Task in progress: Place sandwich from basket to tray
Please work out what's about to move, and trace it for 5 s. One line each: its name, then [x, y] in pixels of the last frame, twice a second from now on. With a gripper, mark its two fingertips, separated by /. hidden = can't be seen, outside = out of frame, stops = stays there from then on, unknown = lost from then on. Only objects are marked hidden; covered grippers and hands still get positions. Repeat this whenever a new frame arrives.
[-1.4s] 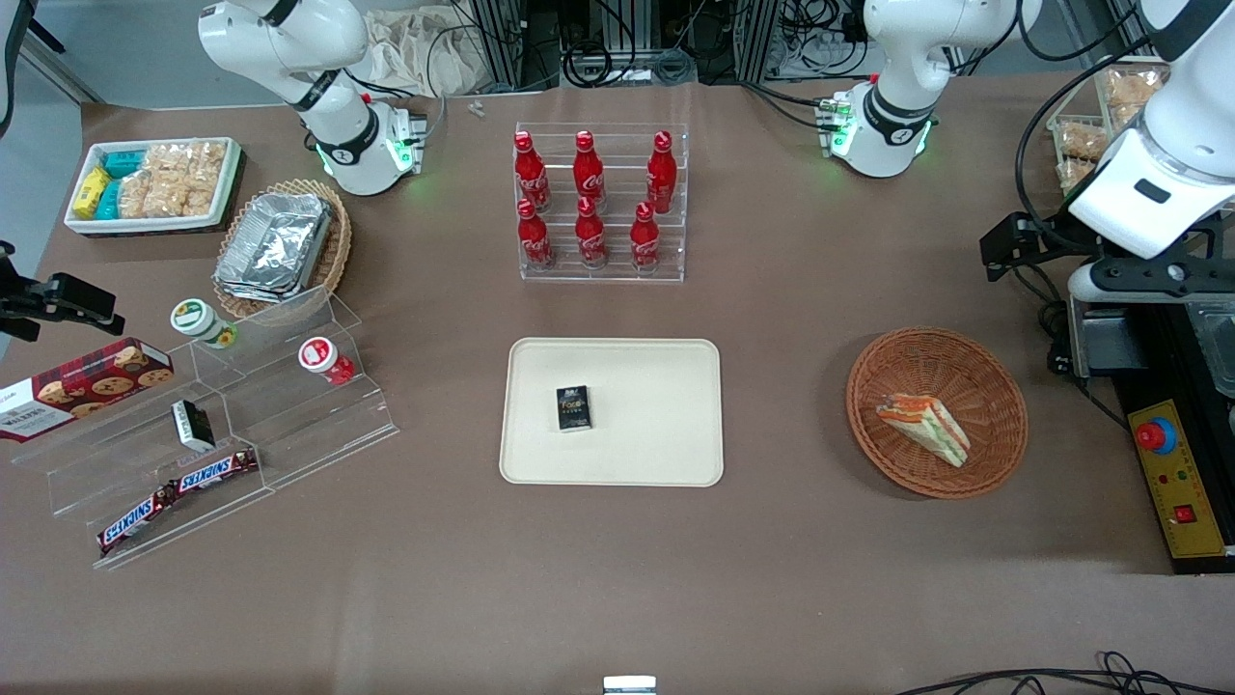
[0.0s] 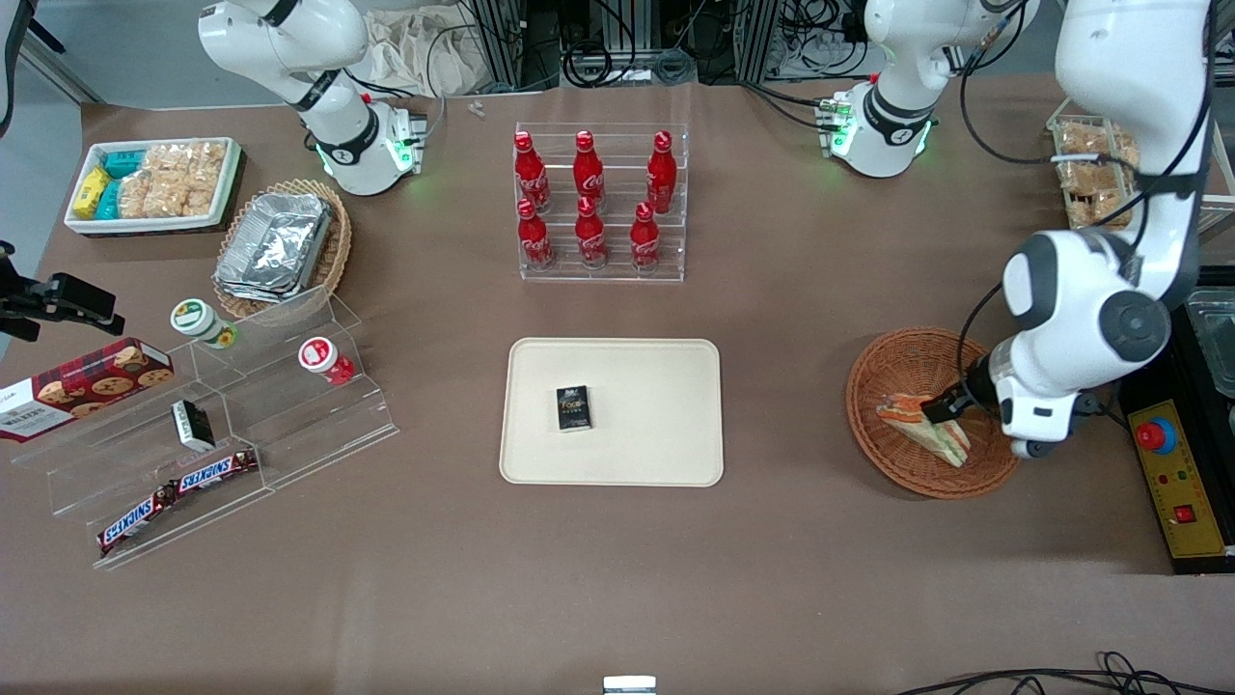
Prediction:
wrapped triangular sandwich: [926, 427] [926, 427] [926, 427] [926, 427] [926, 427] [884, 423] [811, 417] [738, 410] [703, 407] stops
gripper: [932, 417]/[970, 384] [916, 437]/[947, 401] [952, 419]/[988, 378] [956, 423]/[993, 380] [918, 455]/[947, 413] [919, 442]/[933, 421] [883, 416]/[898, 403] [740, 378]/[752, 378] [695, 396]/[704, 398] [679, 410]/[719, 412] [742, 425]/[809, 417]

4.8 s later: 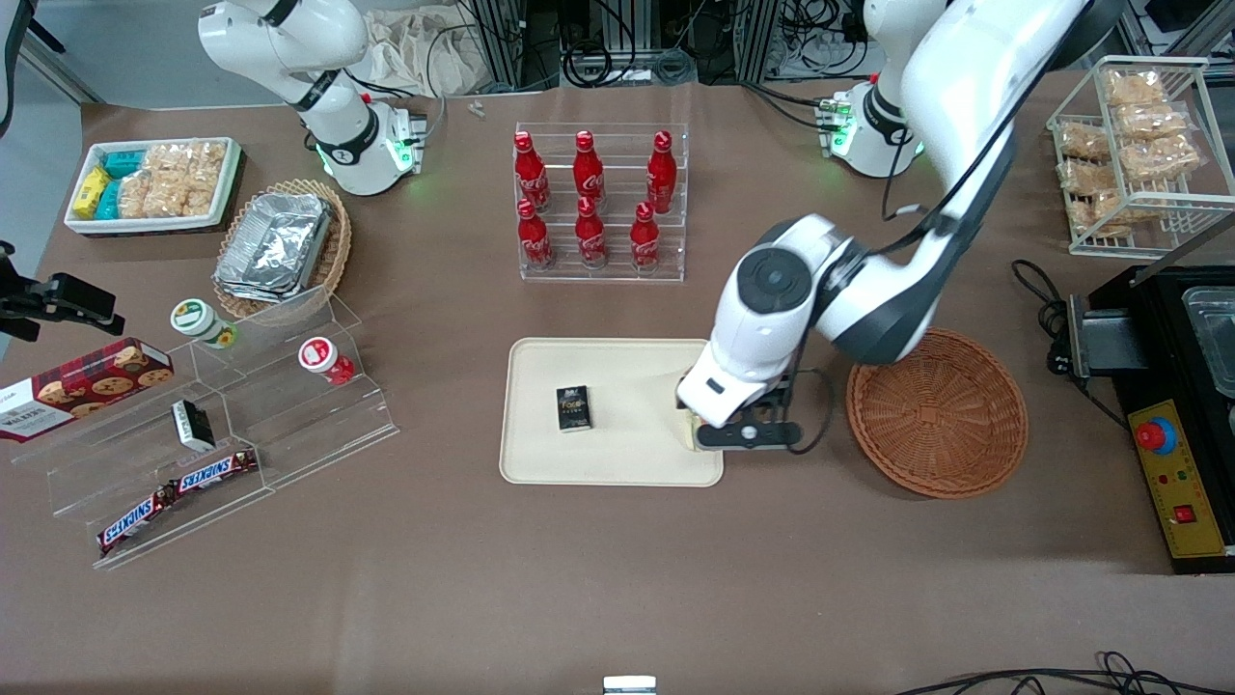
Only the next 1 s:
gripper: [696, 420]/[757, 418] [803, 395]/[876, 390] [986, 279]/[1070, 281]

